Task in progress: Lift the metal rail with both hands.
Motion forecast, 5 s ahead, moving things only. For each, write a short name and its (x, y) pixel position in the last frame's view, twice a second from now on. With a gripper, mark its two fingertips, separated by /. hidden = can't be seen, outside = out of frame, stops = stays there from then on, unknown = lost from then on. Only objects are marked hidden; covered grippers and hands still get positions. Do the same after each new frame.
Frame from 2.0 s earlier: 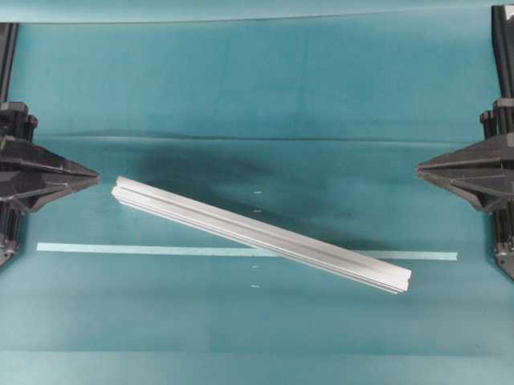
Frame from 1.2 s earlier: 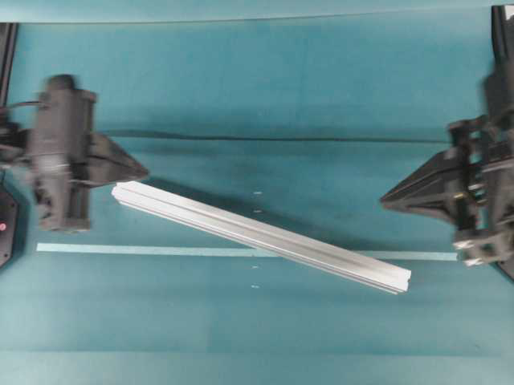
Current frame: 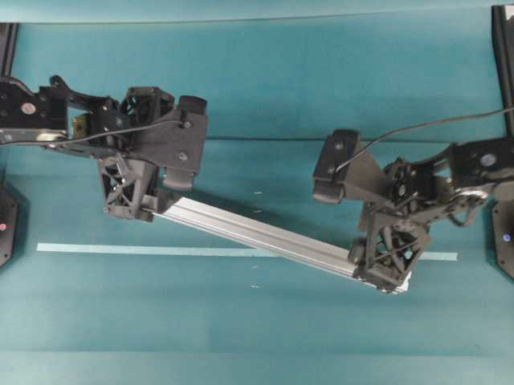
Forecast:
silver metal rail: (261, 235) (261, 235) (261, 235) (261, 235) (261, 235) (261, 235) (261, 235) (262, 234) (265, 226) (268, 206) (266, 180)
robot's left gripper: (194, 150)/(182, 204) (187, 162)/(176, 216) (181, 172)/(170, 224) (189, 179)/(178, 230) (186, 184)/(177, 232) (186, 187)/(177, 233) (182, 200)/(178, 221) (183, 200)/(178, 221) (172, 193)/(167, 215) (165, 169)/(160, 194) (147, 150)/(145, 179)
robot's right gripper: (348, 268)/(358, 228) (341, 286)/(354, 235) (336, 287)/(349, 237) (336, 289)/(349, 240) (339, 291)/(354, 243) (339, 294)/(353, 247) (342, 283)/(349, 261) (342, 284)/(349, 262) (348, 273)/(355, 249) (371, 251)/(378, 224) (399, 223)/(405, 194)

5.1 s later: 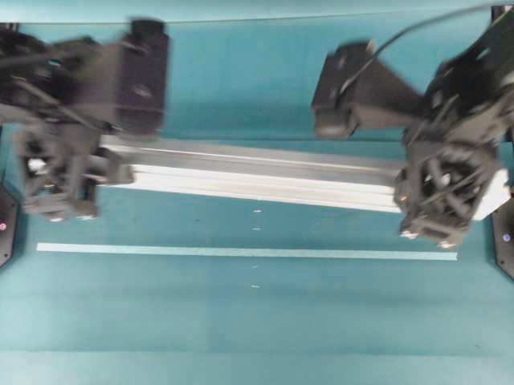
silver metal rail: (266, 175) (261, 166) (256, 156) (253, 155) (255, 176) (260, 210) (261, 224) (258, 227) (256, 226) stops
robot's left gripper: (142, 150)/(140, 180) (103, 141)/(104, 175) (101, 142)/(103, 176) (101, 143)/(103, 177) (131, 176)/(134, 204) (156, 205)/(158, 228) (167, 219)/(168, 240) (163, 222)/(164, 242) (169, 214)/(171, 233) (168, 220)/(169, 238) (169, 223)/(170, 241)
robot's right gripper: (405, 217)/(410, 187) (407, 195)/(411, 162) (403, 174)/(409, 140) (398, 174)/(403, 139) (379, 209)/(384, 179) (368, 226)/(371, 199) (363, 238)/(366, 213) (353, 241)/(354, 219) (349, 244)/(351, 223) stops

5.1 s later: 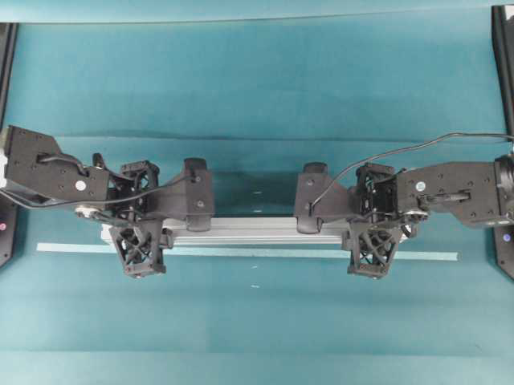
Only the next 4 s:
robot's left gripper: (168, 223)/(168, 241) (171, 218)/(171, 248) (167, 208)/(166, 258) (158, 193)/(157, 247) (129, 169)/(125, 230) (105, 139)/(101, 206) (95, 126)/(88, 197) (94, 125)/(87, 196) (89, 124)/(82, 195)
robot's right gripper: (347, 246)/(349, 225) (346, 250)/(348, 229) (342, 266)/(346, 216) (338, 245)/(344, 192) (355, 213)/(357, 151) (402, 199)/(400, 133) (415, 196)/(412, 128) (420, 196)/(416, 129) (424, 203)/(419, 135)

